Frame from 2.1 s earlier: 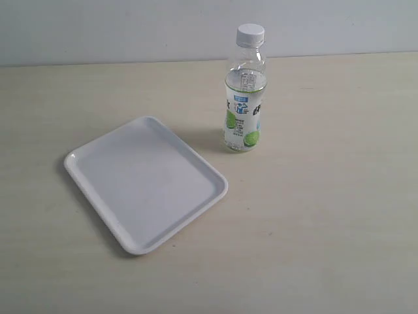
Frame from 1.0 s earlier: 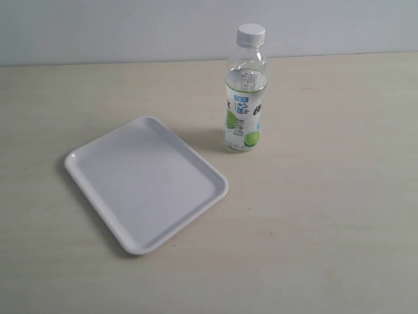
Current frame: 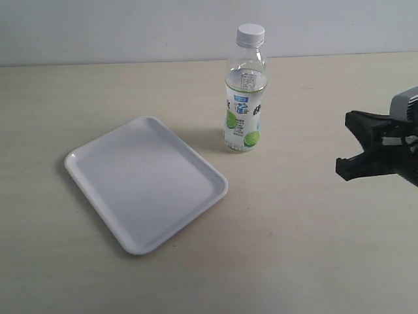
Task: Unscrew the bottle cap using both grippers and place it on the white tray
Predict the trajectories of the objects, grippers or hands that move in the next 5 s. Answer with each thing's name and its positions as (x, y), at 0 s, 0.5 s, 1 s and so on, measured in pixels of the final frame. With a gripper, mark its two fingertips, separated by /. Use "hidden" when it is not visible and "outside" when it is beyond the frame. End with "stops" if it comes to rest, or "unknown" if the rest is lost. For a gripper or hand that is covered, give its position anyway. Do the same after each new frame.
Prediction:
robot's right gripper: (347, 116)/(347, 116) (298, 138)/(298, 138) (288, 140)/(309, 124) (276, 143)/(307, 122) (265, 152)/(297, 126) (254, 139)/(283, 112) (236, 136)/(264, 107) (221, 129)/(249, 102) (224, 124)/(245, 106) (222, 127)/(242, 107) (222, 128)/(241, 106)

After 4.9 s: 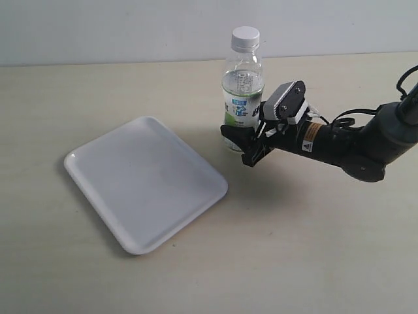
clear bottle with lime label: (242, 92) (242, 93) (242, 92) (241, 91) (240, 91) (239, 93) (237, 94) stops
white bottle cap: (246, 39) (244, 39) (243, 40) (242, 40) (240, 41) (235, 46) (232, 49) (231, 50) (230, 53) stops
robot's left gripper: outside outside outside outside outside outside (214, 7)/(221, 41) (222, 27)/(226, 62) (227, 28)/(232, 63) (232, 37)/(239, 74) (229, 43)/(237, 79)

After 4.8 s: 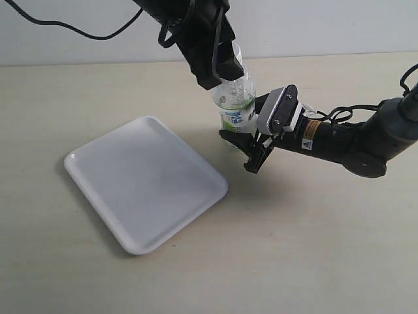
robot's left gripper: (231, 40)/(239, 77) (228, 46)/(235, 78) (228, 48)/(235, 76) (221, 51)/(238, 72) (220, 48)/(238, 68) (220, 47)/(240, 68) (221, 34)/(246, 60) (226, 17)/(246, 49) (212, 29)/(211, 71) (223, 33)/(223, 75) (229, 43)/(230, 83)

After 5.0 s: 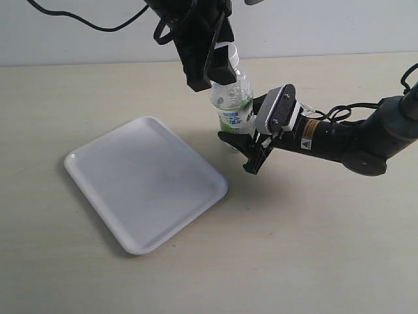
clear bottle with lime label: (233, 98) (233, 98) (232, 98) (232, 98) (232, 97) (233, 97) (233, 96) (240, 94) (246, 93) stops
white bottle cap: (224, 56) (225, 56) (223, 57) (221, 59) (223, 57) (225, 56) (226, 55) (236, 50) (244, 46) stops
robot's left gripper: (229, 43)/(230, 83) (229, 42)/(232, 82) (230, 46)/(233, 75) (223, 48)/(242, 68) (220, 50)/(248, 58) (219, 48)/(251, 59) (228, 7)/(257, 35) outside/(239, 39) outside/(236, 25) outside/(227, 35) (216, 11)/(228, 50)
robot's right gripper: (221, 135)/(236, 106) (222, 135)/(237, 106) (222, 135)/(236, 106) (222, 135)/(236, 106) (222, 135)/(236, 106) (222, 135)/(237, 106) (222, 134)/(238, 105) (226, 131)/(242, 104) (229, 132)/(246, 105) stops

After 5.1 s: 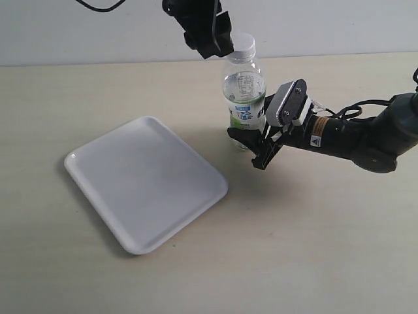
white bottle cap: (241, 46) (241, 47) (242, 48) (239, 50) stops
robot's left gripper: (217, 14)/(227, 53) (218, 18)/(227, 59) (218, 13)/(226, 55) (226, 17)/(231, 60) (237, 24)/(237, 72) (240, 31)/(241, 75) (239, 38)/(240, 67) (238, 39)/(243, 67) (233, 40)/(249, 61) (230, 42)/(251, 71) (232, 35)/(248, 67)

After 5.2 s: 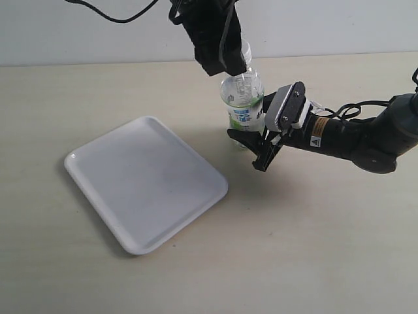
robot's left gripper: (236, 35)/(240, 73) (233, 33)/(233, 73) (234, 38)/(234, 68) (231, 40)/(237, 66) (226, 43)/(242, 64) (222, 45)/(243, 63) (224, 47)/(246, 62) (222, 44)/(252, 65) (243, 5)/(237, 50) (245, 19)/(238, 60) (244, 34)/(239, 72)

